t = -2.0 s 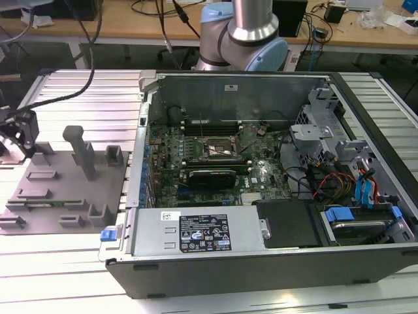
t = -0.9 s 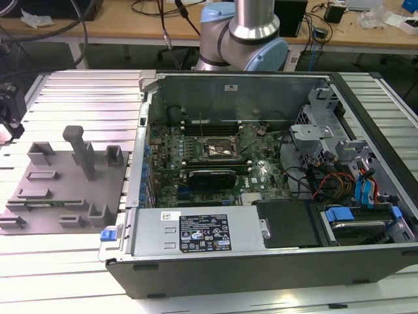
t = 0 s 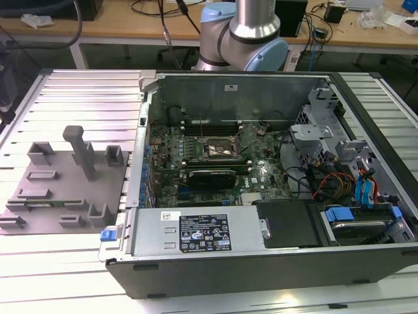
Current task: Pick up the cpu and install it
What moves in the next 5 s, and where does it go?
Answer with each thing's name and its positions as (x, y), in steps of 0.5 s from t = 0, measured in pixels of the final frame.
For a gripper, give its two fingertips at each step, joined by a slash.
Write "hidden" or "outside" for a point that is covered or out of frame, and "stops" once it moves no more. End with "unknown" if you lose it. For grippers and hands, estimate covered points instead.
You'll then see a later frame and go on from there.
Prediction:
gripper: (14, 124)/outside (10, 117)/outside (5, 110)/outside (0, 103)/outside outside outside outside outside outside outside (7, 61)/outside

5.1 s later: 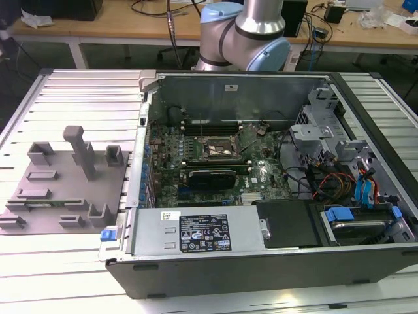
silver CPU chip: hidden (14, 54) (41, 55) (69, 56) (93, 56) (118, 56) (142, 56) (163, 57) (183, 57) (199, 58) (212, 60)
gripper: (10, 61)/outside (41, 61)/(7, 60) (65, 62)/(31, 60) (92, 62)/(60, 60) (112, 62)/(80, 61) (139, 62)/(107, 61) (164, 63)/(132, 61) (182, 63)/(151, 62) (200, 63)/(169, 62) (218, 64)/(188, 62) (239, 64)/(209, 62)

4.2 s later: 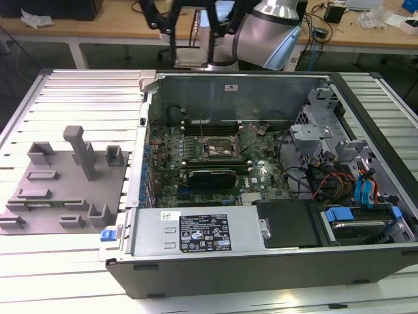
silver CPU chip: (191, 58) (204, 59) (217, 60) (228, 63) (233, 72) (236, 78) (238, 85) (238, 92) (237, 97) (236, 100) (234, 103)
gripper: (206, 63)/(175, 62) (227, 64)/(197, 62) (240, 64)/(210, 62) (241, 69)/(211, 67) (246, 76)/(217, 74) (249, 82)/(221, 81) (251, 89)/(223, 87) (250, 95)/(224, 93) (249, 101)/(223, 100) (248, 106)/(222, 104) (245, 107)/(220, 106)

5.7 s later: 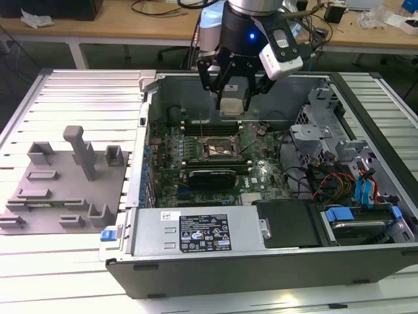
silver CPU chip: (232, 107) (231, 110) (229, 114) (228, 117) (227, 120) (225, 123) (223, 127) (222, 130) stops
gripper: (243, 109)/(219, 108) (242, 113)/(218, 112) (241, 117)/(218, 116) (239, 120)/(217, 119) (237, 122)/(215, 121) (235, 123)/(214, 123) (233, 128)/(212, 127) (232, 132)/(211, 131) stops

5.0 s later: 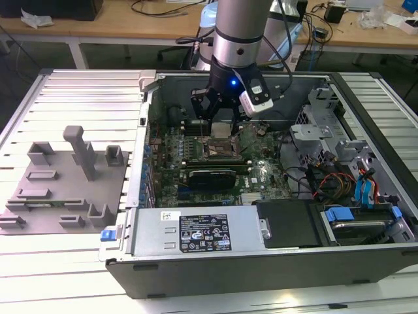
gripper: (231, 132)/(211, 131) (231, 132)/(211, 131) (231, 133)/(211, 130) (231, 134)/(212, 129) (232, 134)/(213, 128) (232, 135)/(214, 128) (232, 136)/(215, 127) (231, 137)/(216, 126) (231, 137)/(218, 126) stops

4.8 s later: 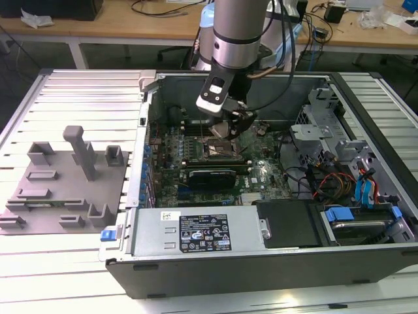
silver CPU chip: (221, 130) (222, 130) (222, 130) (223, 130) (223, 130) (223, 131) (223, 134) (222, 136) (222, 139) stops
gripper: (231, 138)/(219, 125) (230, 139)/(221, 125) (229, 139)/(222, 125) (229, 140)/(224, 125) (228, 140)/(225, 126) (228, 141)/(226, 126) (227, 144)/(225, 129) (227, 145)/(224, 131) (226, 148)/(223, 134) stops

